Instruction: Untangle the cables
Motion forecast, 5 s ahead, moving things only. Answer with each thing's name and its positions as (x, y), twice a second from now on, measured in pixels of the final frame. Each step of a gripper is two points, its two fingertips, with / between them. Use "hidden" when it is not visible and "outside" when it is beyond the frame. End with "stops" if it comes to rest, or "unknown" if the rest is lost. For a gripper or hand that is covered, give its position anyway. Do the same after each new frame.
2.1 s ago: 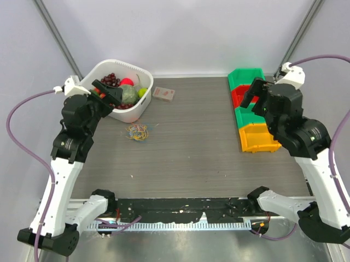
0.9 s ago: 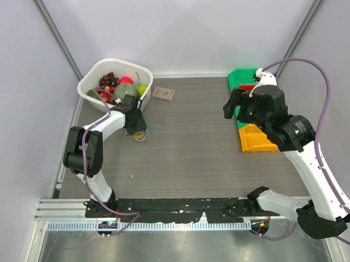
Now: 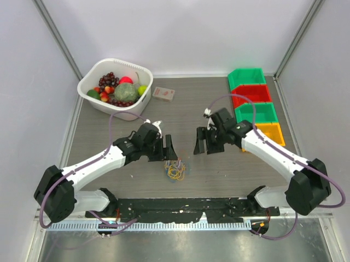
orange cable: (177, 165) (177, 165) (178, 164) (181, 140) (183, 130) (187, 146) (191, 140) (207, 123) (225, 102) (211, 112) (200, 124)
yellow cable: (175, 171) (175, 171) (175, 171) (173, 159) (167, 152) (169, 160) (173, 162) (164, 152) (142, 145) (135, 149) (133, 153)
yellow cable: (175, 171) (175, 171) (175, 171) (173, 160) (165, 153) (165, 161) (170, 164) (156, 155) (132, 147) (126, 152) (124, 156)
white cable: (176, 166) (176, 166) (176, 166) (175, 152) (171, 144) (175, 154) (177, 156) (177, 145) (174, 131) (170, 141) (168, 149)
blue cable: (177, 169) (177, 169) (177, 169) (173, 156) (165, 150) (165, 158) (172, 162) (161, 149) (141, 140) (133, 147) (128, 153)
robot's left gripper: (164, 159)/(177, 158) (164, 164)/(172, 162) (164, 164)/(179, 160) (169, 159)/(183, 155) (156, 145)/(169, 139) (150, 138)/(164, 134) (161, 162)/(174, 158) (144, 149)/(144, 149) (122, 151)/(123, 151) (110, 152)/(111, 151) (119, 148)/(134, 140)
robot's right gripper: (195, 153)/(207, 153) (184, 157)/(192, 156) (182, 155)/(182, 155) (193, 108)/(193, 108) (197, 89)/(197, 89) (195, 127)/(195, 127) (200, 119)/(200, 119) (241, 80)/(241, 80) (277, 60)/(277, 60) (269, 60)/(269, 60) (205, 106)/(205, 106)

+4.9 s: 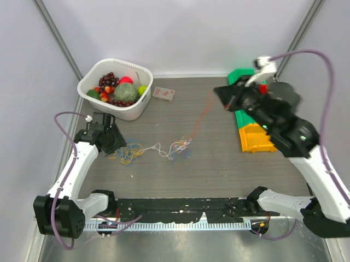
orange cable: (200, 121) (202, 132) (206, 138) (210, 125) (209, 123) (202, 128) (246, 112) (250, 111) (259, 120) (262, 135) (260, 138)
white cable: (168, 148) (169, 151) (170, 151) (164, 149) (154, 149) (150, 151) (153, 154) stops
robot's left gripper: (114, 151)/(124, 145) (153, 140)/(165, 140) (180, 156)/(184, 156) (150, 150)/(150, 150) (135, 149)/(135, 149) (139, 147)/(150, 144) (146, 145)/(158, 143) (153, 147)/(165, 149) (153, 149)/(166, 152) (151, 149)/(164, 153) (150, 148)/(162, 152)
robot's right gripper: (216, 88)/(216, 88) (214, 122)/(214, 122) (220, 118)/(220, 118) (273, 86)/(273, 86) (249, 84)/(249, 84) (227, 95)/(227, 95) (251, 81)/(251, 81) (272, 74)/(272, 74) (281, 82)/(281, 82) (284, 100)/(284, 100) (273, 127)/(273, 127)

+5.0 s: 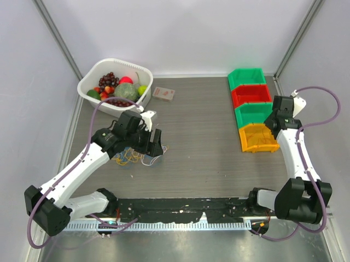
orange cable: (260, 138) (259, 138) (259, 138) (259, 138) (259, 138) (259, 138) (259, 138) (259, 138) (255, 139) stops
robot's left gripper: (150, 148)/(163, 152) (149, 148)/(162, 152) (146, 147)/(160, 151) (125, 147)/(141, 143) (136, 152)/(149, 146) (140, 153)/(151, 148) (142, 152)/(154, 147) (142, 150)/(155, 146) (142, 150)/(154, 146) (142, 151)/(155, 148) (142, 153)/(155, 151)
robot's right gripper: (273, 124)/(273, 124) (261, 136)/(261, 136) (259, 134)/(263, 136) (259, 123)/(271, 128) (263, 131)/(263, 131) (261, 138)/(261, 139) (263, 129)/(273, 134) (259, 116)/(271, 122) (238, 124)/(249, 128) (234, 141)/(241, 143) (232, 145)/(241, 146)

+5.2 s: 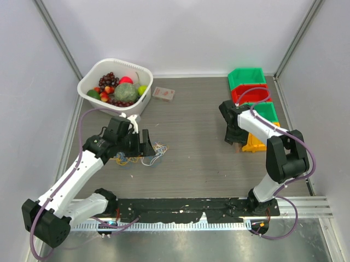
orange cable: (253, 140) (251, 140) (253, 138) (257, 136) stops
robot's right gripper: (233, 145)/(243, 146) (234, 147)/(237, 147) (233, 146)/(233, 146) (260, 131)/(260, 131) (256, 141)/(256, 141) (260, 129)/(268, 134) (259, 126)/(269, 131) (247, 130)/(253, 135) (252, 129)/(254, 131) (271, 127)/(271, 127) (270, 128)/(270, 128)

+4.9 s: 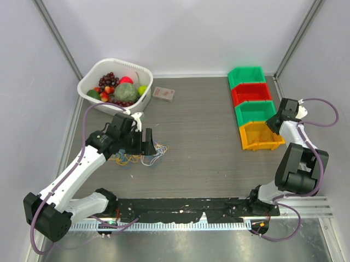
yellow cable: (135, 155) (135, 155) (135, 155) (135, 155) (136, 156) (153, 154) (164, 154) (166, 155) (167, 156) (161, 150) (145, 127)
yellow cable: (123, 157) (123, 157) (123, 157) (121, 157) (124, 158) (125, 156) (126, 156) (127, 156) (127, 157) (128, 156) (132, 155)
white cable: (153, 154) (153, 154) (153, 154) (153, 154) (156, 153) (180, 147) (191, 149) (191, 151) (191, 151) (187, 151) (180, 148)
blue cable: (124, 156) (124, 156) (124, 156) (123, 155) (125, 157) (128, 153) (128, 152) (128, 155) (129, 156) (130, 155) (134, 152)
robot's left gripper: (141, 151)/(155, 152) (141, 152)/(156, 152) (135, 148)/(149, 144) (141, 156)/(152, 150) (119, 163)/(135, 152) (131, 154)/(132, 154) (140, 145)/(148, 138) (156, 156)/(161, 153) (155, 159)/(161, 156) (156, 155)/(156, 155) (125, 108)/(125, 108)
robot's right gripper: (271, 127)/(271, 127) (266, 132)/(270, 136) (255, 113)/(267, 121) (165, 148)/(173, 149) (171, 151)/(171, 151) (205, 132)/(205, 132) (211, 143)/(219, 142) (174, 146)/(182, 144) (164, 152)/(170, 150) (163, 155)/(165, 155) (168, 148)/(174, 147)

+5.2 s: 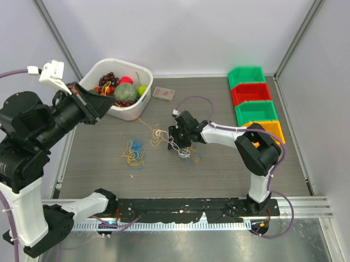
yellow cable: (139, 120) (155, 116) (155, 113) (152, 110) (126, 95) (111, 91) (143, 89) (167, 91) (174, 103) (174, 112) (173, 120)
white cable: (177, 147) (179, 150) (177, 150) (177, 150) (183, 148) (192, 147) (195, 148) stops
robot's left gripper: (117, 97)/(117, 97) (139, 92)/(139, 92) (143, 90)/(143, 90) (143, 88)/(143, 88) (79, 66)/(80, 66) (35, 50)/(35, 50) (62, 45)/(62, 44) (155, 79)/(155, 79) (169, 90)/(169, 90) (171, 92)/(171, 92) (171, 95)/(171, 95)
robot's right gripper: (170, 148)/(177, 147) (188, 122)/(199, 121) (171, 140)/(178, 135) (166, 137)/(166, 136) (193, 147)/(193, 147) (206, 145)/(206, 145) (202, 139)/(212, 139) (199, 121)/(212, 118) (186, 118)/(194, 113) (181, 116)/(189, 109) (173, 115)/(176, 111)

